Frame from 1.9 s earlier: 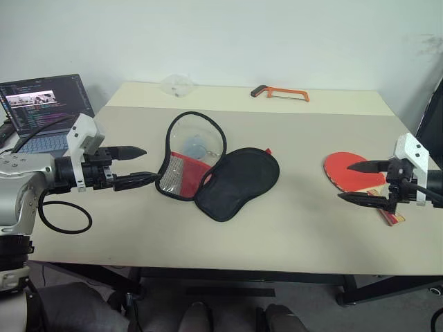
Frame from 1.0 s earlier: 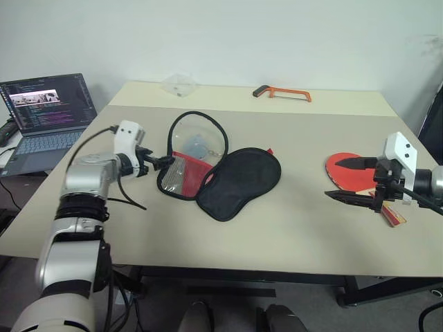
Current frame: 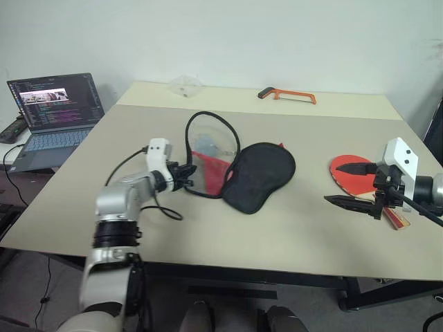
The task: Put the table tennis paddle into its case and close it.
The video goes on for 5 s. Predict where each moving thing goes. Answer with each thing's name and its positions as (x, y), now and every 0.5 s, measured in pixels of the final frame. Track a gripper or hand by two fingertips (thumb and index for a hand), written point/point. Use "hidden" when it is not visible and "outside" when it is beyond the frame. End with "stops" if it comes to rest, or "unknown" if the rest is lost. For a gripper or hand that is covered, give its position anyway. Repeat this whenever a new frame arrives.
red and black paddle case: (236, 165) (246, 166) (257, 167) (267, 165) (269, 165) (268, 167) (267, 167) (267, 167) (265, 166) stops
red table tennis paddle: (366, 183) (365, 182) (363, 182) (362, 181) (362, 181) (362, 181) (361, 181) (353, 175) (325, 163) (296, 150) (287, 153)
blue and white plush keychain: (206, 147) (209, 147) (213, 148) (218, 149) (221, 149) (221, 149) (219, 149) (217, 149) stops
left gripper: (192, 168)/(197, 167) (208, 172)/(212, 172) (224, 176)/(227, 177) (238, 176)/(241, 177) (243, 176)/(250, 177) (215, 181)/(229, 192) (201, 182)/(216, 202) (206, 181)/(219, 204) stops
right gripper: (335, 169)/(323, 197) (333, 169)/(321, 197) (330, 169)/(320, 198) (328, 168)/(318, 198) (336, 167)/(323, 194) (362, 169)/(347, 193) (373, 180)/(362, 196) (362, 191)/(358, 194) (331, 178)/(326, 182) (299, 166)/(294, 169) (288, 167)/(283, 170)

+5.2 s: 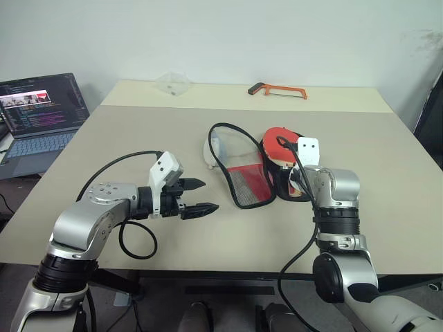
red and black paddle case: (263, 166) (263, 166) (263, 166) (265, 166) (277, 164) (289, 163) (290, 163) (287, 163) (286, 162) (285, 162) (282, 175)
red table tennis paddle: (284, 156) (283, 157) (283, 157) (284, 157) (286, 158) (289, 158) (288, 158) (285, 158) (284, 158) (284, 158) (279, 171)
left gripper: (206, 184)/(219, 207) (206, 185)/(220, 207) (205, 179)/(220, 197) (211, 174)/(227, 187) (246, 176)/(256, 184) (281, 179)/(286, 181) (271, 173)/(273, 174) (243, 181)/(243, 183) (233, 195)/(234, 198) (234, 197)/(234, 199) (231, 199)/(231, 201)
right gripper: (285, 169)/(280, 172) (285, 166)/(276, 172) (300, 161)/(282, 175) (319, 158)/(301, 179) (340, 146)/(318, 167) (361, 133)/(334, 154) (343, 152)/(326, 159) (315, 182)/(312, 184) (300, 185)/(296, 183) (294, 186)/(289, 180) (291, 204)/(289, 201)

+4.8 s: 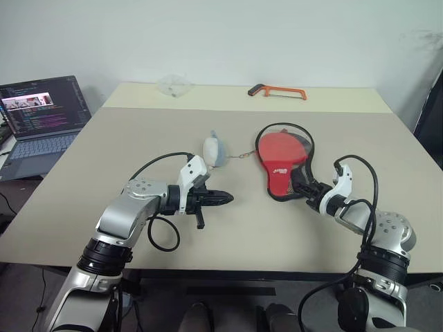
red and black paddle case: (285, 161) (276, 196) (272, 206) (268, 216) (267, 224) (269, 224) (272, 224) (280, 223) (286, 225) stops
red table tennis paddle: (283, 158) (273, 190) (270, 199) (266, 208) (264, 216) (267, 216) (270, 216) (276, 216) (283, 217) stops
blue and white plush keychain: (214, 150) (213, 151) (215, 153) (218, 154) (222, 156) (225, 156) (229, 156) (236, 156) (242, 156) (248, 158) (254, 161)
left gripper: (233, 197)/(234, 199) (227, 201)/(227, 203) (228, 202)/(228, 204) (228, 203)/(228, 205) (228, 198)/(228, 200) (226, 174)/(226, 176) (223, 151)/(224, 153) (225, 143)/(227, 144) (233, 144)/(238, 147) (241, 149)/(247, 151) (251, 152)/(261, 162)
right gripper: (295, 187)/(292, 184) (285, 229)/(283, 226) (285, 238)/(282, 235) (284, 247)/(282, 243) (306, 239)/(290, 248) (282, 220)/(269, 230) (259, 201)/(247, 212) (257, 193)/(246, 204) (265, 193)/(252, 204) stops

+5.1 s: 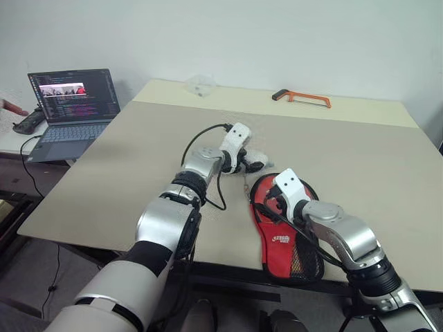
blue and white plush keychain: (255, 161) (255, 162) hidden (273, 143) (285, 145) (292, 148) (273, 148) (254, 145) (249, 145) stops
white handheld controller: (1, 104) (33, 112) (89, 95) (116, 100) (123, 104) (123, 113) (77, 118) (40, 123) (30, 124) hidden hidden
left gripper: (253, 152)/(264, 165) (255, 158)/(260, 168) (254, 148)/(258, 154) (269, 138)/(273, 143) (280, 140)/(284, 145) (287, 142)/(291, 147) (269, 142)/(274, 147) (254, 139)/(262, 143) (244, 139)/(258, 146) (230, 143)/(243, 158) (265, 182)/(276, 205)
right gripper: (267, 194)/(253, 205) (269, 199)/(257, 210) (275, 205)/(263, 214) (274, 211)/(264, 220) (273, 216)/(264, 226) (273, 216)/(264, 226) (275, 211)/(261, 223) (278, 196)/(255, 211) (282, 176)/(261, 191) (298, 169)/(274, 185) (303, 136)/(281, 142)
human hand: (2, 108)/(28, 113) (37, 112)/(36, 95) (94, 113)/(95, 77) (123, 120)/(131, 92) (128, 122)/(140, 97) (129, 131)/(141, 104) (82, 138)/(101, 100) (44, 143)/(69, 98) (34, 145)/(59, 101) outside outside

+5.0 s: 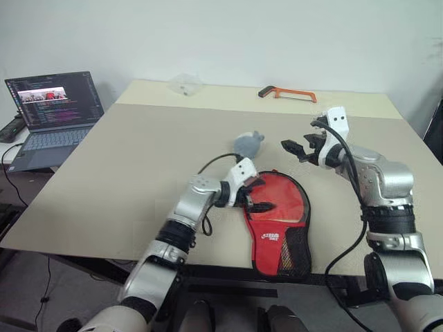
blue and white plush keychain: (248, 145) (243, 146) (243, 146) (243, 146) (242, 146) (239, 148) (246, 147) (273, 162) (304, 179) (335, 196) (336, 251)
left gripper: (265, 182)/(276, 205) (272, 188)/(285, 207) (269, 194)/(280, 210) (267, 197)/(278, 212) (267, 199)/(278, 214) (269, 199)/(280, 215) (273, 201)/(284, 218) (277, 202)/(289, 219) (281, 204)/(293, 221) (284, 205)/(298, 223) (288, 208)/(302, 225)
right gripper: (303, 136)/(281, 142) (273, 122)/(253, 141) (244, 134)/(234, 151) (234, 142)/(231, 160) (234, 162)/(231, 175) (237, 167)/(234, 174) (256, 160)/(253, 166) (281, 172)/(279, 178) (308, 186)/(307, 195) (334, 201)/(334, 211) (332, 255)/(331, 269)
human hand: outside (14, 165)/(3, 147) (26, 156)/(15, 137) (24, 156)/(14, 139) (29, 166)/(18, 151) (33, 154)/(23, 136) (62, 142)/(10, 118) outside outside outside outside

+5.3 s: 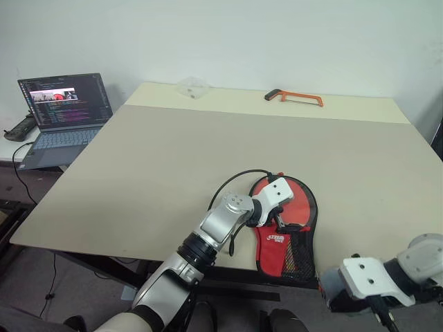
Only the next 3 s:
blue and white plush keychain: (336, 284) (338, 297) (347, 282) (343, 264) (347, 260) (363, 257) (368, 254)
left gripper: (291, 209)/(304, 227) (291, 208)/(304, 226) (290, 209)/(303, 227) (287, 208)/(300, 226) (251, 188)/(262, 209) (177, 183)/(185, 210) (139, 201)/(145, 229)
right gripper: (331, 288)/(330, 304) (339, 279)/(336, 290) (339, 252)/(336, 257) (332, 224)/(332, 240) (341, 183)/(338, 211) (370, 192)/(363, 226) (382, 221)/(377, 255)

